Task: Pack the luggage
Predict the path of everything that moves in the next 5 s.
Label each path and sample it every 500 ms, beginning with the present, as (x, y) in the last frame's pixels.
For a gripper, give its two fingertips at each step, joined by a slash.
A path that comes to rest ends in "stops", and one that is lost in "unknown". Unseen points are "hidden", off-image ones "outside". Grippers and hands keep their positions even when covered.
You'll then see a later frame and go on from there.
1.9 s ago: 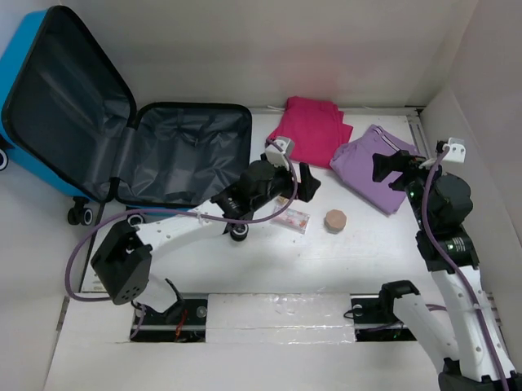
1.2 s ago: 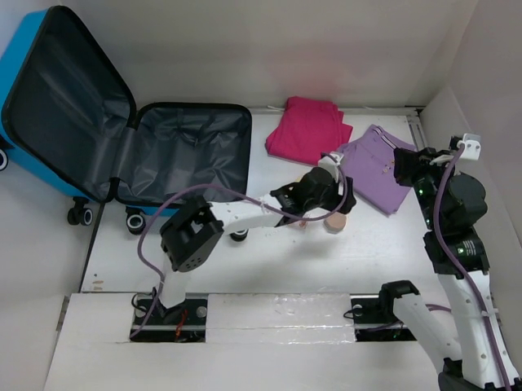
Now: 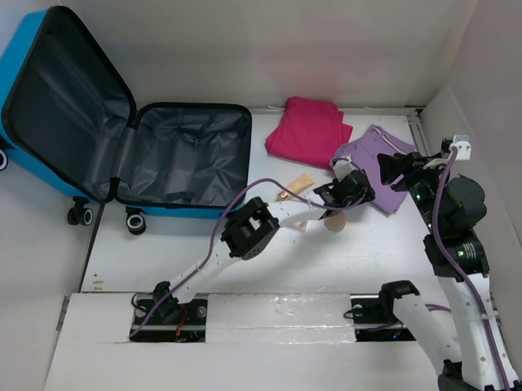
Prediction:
folded purple shirt: (375, 169) (376, 169) (369, 182) (373, 181) (374, 178) (322, 145) (248, 134) (205, 151) (197, 158) stops
robot's left gripper: (358, 196)/(372, 192) (359, 195)/(361, 194) (336, 200)/(353, 195) (350, 194)/(356, 192) (349, 189)/(351, 189) (316, 121)/(317, 121) (204, 118)/(205, 117) (161, 148)/(163, 146) (141, 164)/(160, 143) (268, 142)/(296, 138) (290, 167)/(314, 164)
robot's right gripper: (380, 152)/(394, 152) (375, 157)/(390, 156) (368, 161)/(381, 159) (366, 162)/(379, 160) (364, 166)/(374, 163) (362, 163)/(373, 160) (363, 162)/(374, 159) (354, 171)/(366, 168) (337, 166)/(355, 168) (337, 147)/(352, 153) (335, 152)/(335, 152)

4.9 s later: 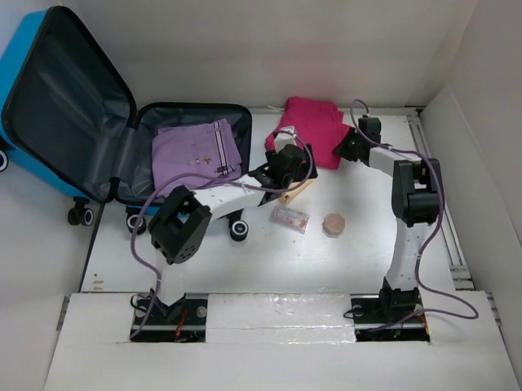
folded pink garment: (310, 133) (317, 148) (324, 147) (326, 145) (327, 143) (328, 142) (326, 138) (289, 135) (219, 146) (206, 156) (205, 156)
robot's left gripper: (289, 168)/(313, 165) (282, 165)/(302, 158) (289, 160)/(306, 153) (278, 156)/(298, 149) (292, 168)/(308, 159) (300, 164)/(308, 158) (298, 153)/(299, 152) (269, 120)/(271, 119) (171, 142)/(172, 140) (153, 156)/(158, 151) (177, 123)/(191, 114)
robot's right gripper: (334, 151)/(336, 152) (331, 172)/(332, 173) (328, 168)/(336, 174) (336, 168)/(347, 174) (340, 168)/(352, 171) (334, 171)/(346, 173) (344, 166)/(357, 166) (336, 169)/(349, 170) (324, 176)/(336, 176) (322, 187)/(335, 188) (289, 196)/(311, 195)

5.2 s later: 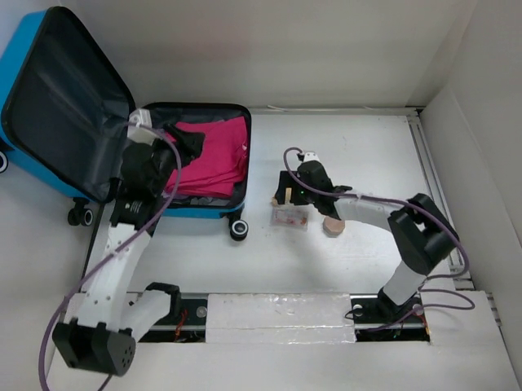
beige cosmetic tube: (292, 191) (292, 191) hidden hidden (225, 146) hidden (178, 200) stops
tan octagonal compact: (334, 224) (334, 224) (334, 224) (334, 224) (334, 224) (334, 224) (334, 224) (332, 223) (329, 221) (320, 205) (213, 150)
robot's left gripper: (189, 140)/(203, 134) (199, 168)/(212, 162) (225, 141)/(240, 135) (223, 161)/(238, 156) (212, 152)/(228, 148) (222, 161)/(237, 157) (241, 172)/(257, 169) (242, 172)/(258, 171) (237, 168)/(253, 167) (236, 168)/(253, 166) (207, 156)/(223, 154)
robot's right gripper: (277, 195)/(299, 194) (270, 188)/(289, 190) (286, 182)/(301, 183) (299, 190)/(308, 190) (251, 171)/(261, 169) (289, 176)/(315, 178) (322, 212)/(347, 220) (320, 215)/(344, 224) (319, 218)/(337, 224) (310, 198)/(329, 202) (200, 150)/(223, 148)

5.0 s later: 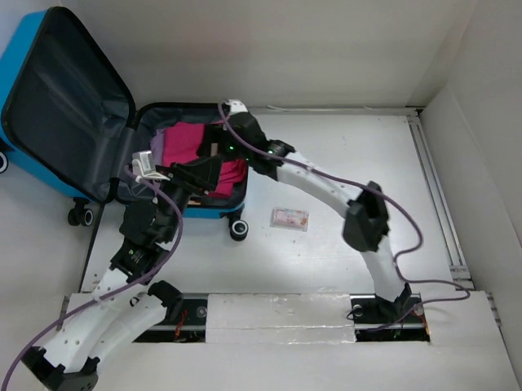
tan octagonal compact: (214, 149) (192, 167) stops
clear pink rectangular case: (290, 218) (290, 218) (290, 218) (290, 218) (285, 221) (291, 218) (291, 218) (294, 217) (296, 217) (296, 213) (287, 204)
robot's left gripper: (207, 156)/(223, 154) (256, 182)/(277, 182) (280, 214)/(302, 224) (283, 232)/(285, 233) (277, 216)/(279, 216) (276, 204)/(288, 205) (271, 209)/(285, 210) (284, 207)/(304, 223) (288, 206)/(306, 224) (299, 208)/(302, 211) (296, 206)/(298, 208)
robot's right gripper: (200, 150)/(223, 148) (301, 165)/(316, 166) (333, 200)/(345, 202) (338, 198)/(351, 200) (334, 205)/(346, 208) (334, 205)/(346, 208) (333, 206)/(346, 208) (326, 204)/(348, 207) (336, 194)/(361, 197) (341, 187)/(365, 190) (340, 187)/(365, 190)

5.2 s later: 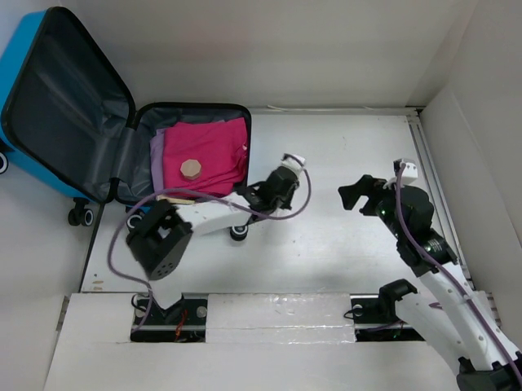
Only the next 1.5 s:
clear pink rectangular case: (283, 201) (223, 165) (219, 193) (220, 195)
robot's left gripper: (286, 193)/(289, 194) (193, 151)/(214, 135) (200, 159)/(223, 144) (188, 174)/(211, 167)
robot's right gripper: (340, 187)/(364, 189) (322, 198)/(345, 197) (323, 203)/(325, 203) (308, 214)/(322, 209)

